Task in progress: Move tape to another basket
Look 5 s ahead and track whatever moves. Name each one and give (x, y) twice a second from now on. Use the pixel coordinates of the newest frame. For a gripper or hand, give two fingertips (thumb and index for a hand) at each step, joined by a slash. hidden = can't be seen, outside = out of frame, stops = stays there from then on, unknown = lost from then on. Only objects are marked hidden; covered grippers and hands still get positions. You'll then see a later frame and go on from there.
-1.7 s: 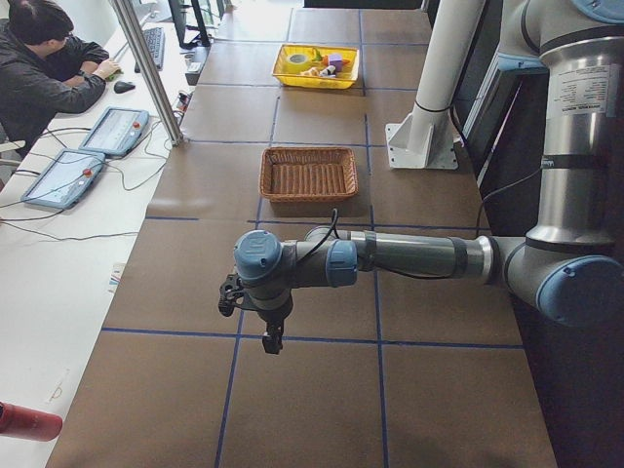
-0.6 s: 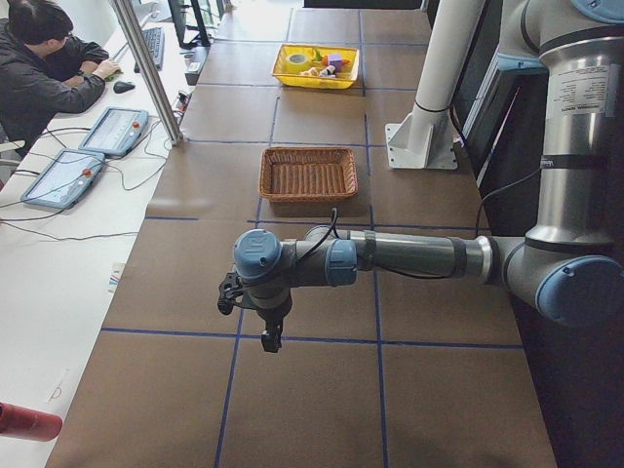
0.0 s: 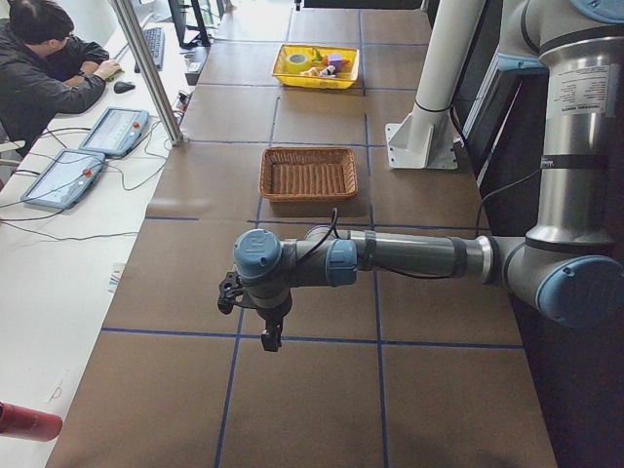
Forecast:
yellow tape roll: (297, 63) (297, 63) (297, 63) (297, 63) (297, 63) (297, 63) (295, 60) (287, 45) (280, 37) (279, 46) (284, 52)
hand on the right: (116, 64)/(122, 68) (118, 65)/(124, 69) (119, 66)/(126, 69) (120, 66)/(127, 70) (121, 67)/(128, 71) (123, 67)/(130, 72) (128, 67)/(137, 71) (117, 62)/(125, 65) (99, 56)/(104, 57) (80, 50)/(80, 46) (67, 49)/(64, 43)
robot's left gripper: (278, 344)/(285, 308) (278, 345)/(286, 310) (278, 345)/(285, 309) (278, 344)/(286, 309) (278, 344)/(286, 309) (278, 344)/(286, 309) (277, 344)/(285, 308) (274, 341)/(283, 306) (255, 321)/(266, 288) (249, 266)/(255, 237) (271, 206)/(269, 177)
robot's right gripper: (298, 10)/(297, 3) (297, 27)/(298, 20) (292, 45)/(295, 38) (294, 54)/(297, 46) (298, 60)/(300, 52) (299, 62)/(301, 54) (299, 60)/(299, 58) (290, 38)/(290, 37) (281, 37)/(282, 37) (280, 49)/(281, 50) (285, 60)/(288, 62)

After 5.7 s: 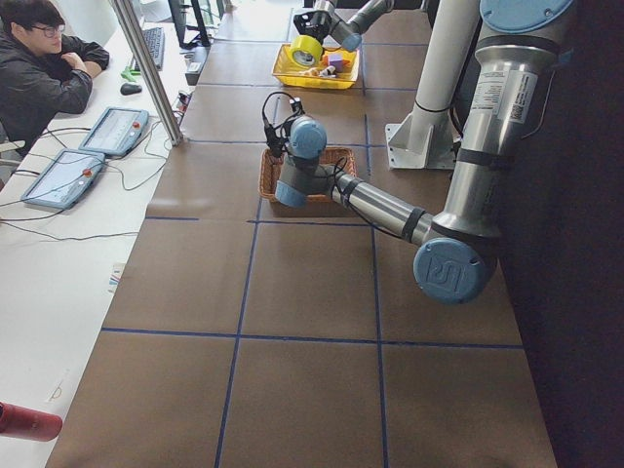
yellow tape roll: (305, 51) (323, 49) (340, 46) (351, 48) (355, 50) (358, 53) (358, 55) (358, 56) (345, 76) (332, 98) (322, 125)
robot's left gripper: (307, 137)/(298, 109) (329, 87)/(317, 62) (339, 68)/(327, 44) (352, 62)/(339, 39) (354, 58)/(341, 35) (354, 56)/(342, 34) (349, 45)/(348, 43) (348, 45)/(348, 45) (333, 60)/(333, 60) (325, 85)/(325, 85) (318, 116)/(318, 116)
robot's right gripper: (310, 61)/(311, 64) (329, 62)/(330, 66) (345, 59)/(347, 63) (353, 62)/(355, 66) (357, 65)/(359, 69) (362, 68)/(363, 71) (358, 60)/(363, 72) (355, 53)/(364, 73) (340, 51)/(346, 70) (304, 50)/(309, 60) (283, 47)/(285, 47)

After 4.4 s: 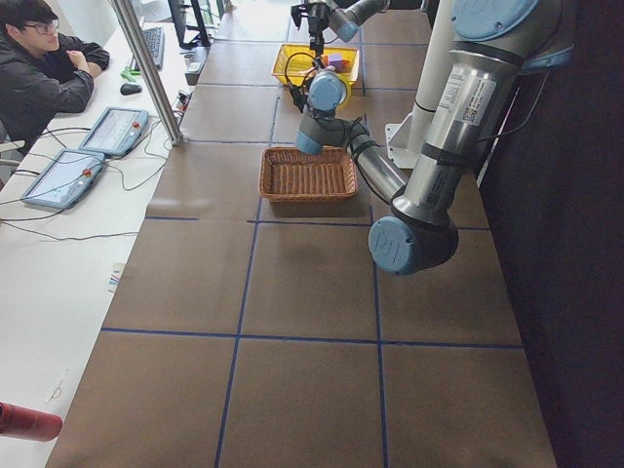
yellow tape roll: (334, 93) (324, 118) (318, 149) (313, 167) (310, 174) stops
robot's left gripper: (326, 79)/(326, 78) (318, 109)/(318, 108) (317, 141)/(317, 141) (312, 161)/(312, 161) (312, 169)/(311, 159) (303, 163)/(303, 142) (268, 193)/(274, 170) (254, 255)/(262, 227) (259, 294)/(266, 263) (262, 317)/(271, 284) (281, 339)/(288, 305)
robot's right gripper: (312, 50)/(317, 63) (285, 48)/(288, 50) (280, 40)/(280, 34) (285, 22)/(283, 13) (291, 15)/(289, 7) (299, 13)/(296, 6) (314, 7)/outside (314, 5)/outside stops

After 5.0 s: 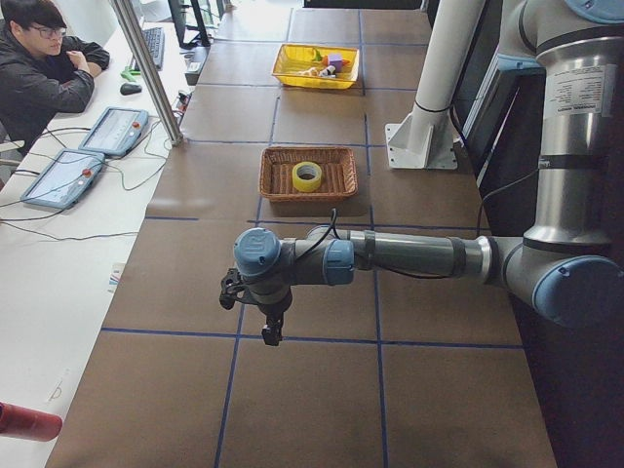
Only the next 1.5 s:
robot's left gripper: (279, 338)/(287, 303) (293, 354)/(297, 318) stops

